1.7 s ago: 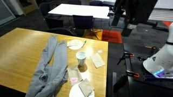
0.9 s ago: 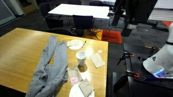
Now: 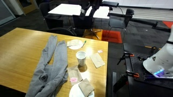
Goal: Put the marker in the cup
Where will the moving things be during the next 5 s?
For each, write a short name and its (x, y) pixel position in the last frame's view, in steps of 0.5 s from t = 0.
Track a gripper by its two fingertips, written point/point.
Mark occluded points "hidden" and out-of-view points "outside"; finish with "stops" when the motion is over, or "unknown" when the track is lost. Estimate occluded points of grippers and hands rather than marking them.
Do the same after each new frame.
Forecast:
gripper: (89, 17)/(81, 18) (86, 18)/(75, 17) (86, 21)/(75, 20) (87, 25)/(78, 23) (89, 29)/(80, 26) (88, 32)/(80, 30) (87, 35)/(80, 33) (89, 37)/(83, 35) (91, 40)/(84, 38) stops

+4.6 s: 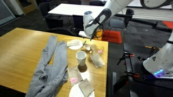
green-capped marker: (84, 44) (84, 44) (84, 44) (84, 44) (84, 44) (83, 43) (83, 40) (82, 36) (81, 32) (82, 30) (86, 29)
gripper: (91, 40)/(84, 38) (90, 40)/(83, 38) (88, 41)/(82, 39) (88, 42)/(82, 40) (87, 42)/(83, 41) (85, 42)/(84, 41) (85, 38)/(83, 38) (83, 32)/(82, 31) (80, 28)/(79, 28) (80, 26)/(79, 27) (84, 24)/(82, 25)

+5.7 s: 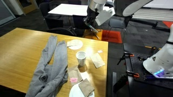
green-capped marker: (92, 28) (92, 29) (86, 36) (83, 39) (80, 41) (78, 44) (75, 44) (75, 45) (74, 45) (74, 44) (75, 44)
gripper: (88, 24)/(87, 25) (88, 24)/(87, 25) (82, 33)/(81, 34) (78, 42)/(77, 43) (75, 42)/(75, 43) (72, 42)/(72, 43) (69, 43)/(70, 44) (69, 44)/(70, 45) (68, 45)/(69, 46) (68, 43)/(70, 44) (70, 42)/(71, 43)

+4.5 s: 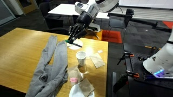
green-capped marker: (74, 44) (75, 44) (77, 44) (79, 48) (79, 50) (79, 52) (78, 52) (77, 50) (77, 52) (81, 55) (81, 59)
gripper: (68, 43)/(70, 43) (70, 42)/(72, 43) (74, 42)/(75, 43) (76, 47)/(77, 47) (76, 49)/(78, 50) (77, 51)/(78, 51) (76, 51)/(77, 52) (74, 49)/(75, 50) (75, 51)/(75, 51) (74, 51)/(77, 54) (72, 47)/(78, 53)

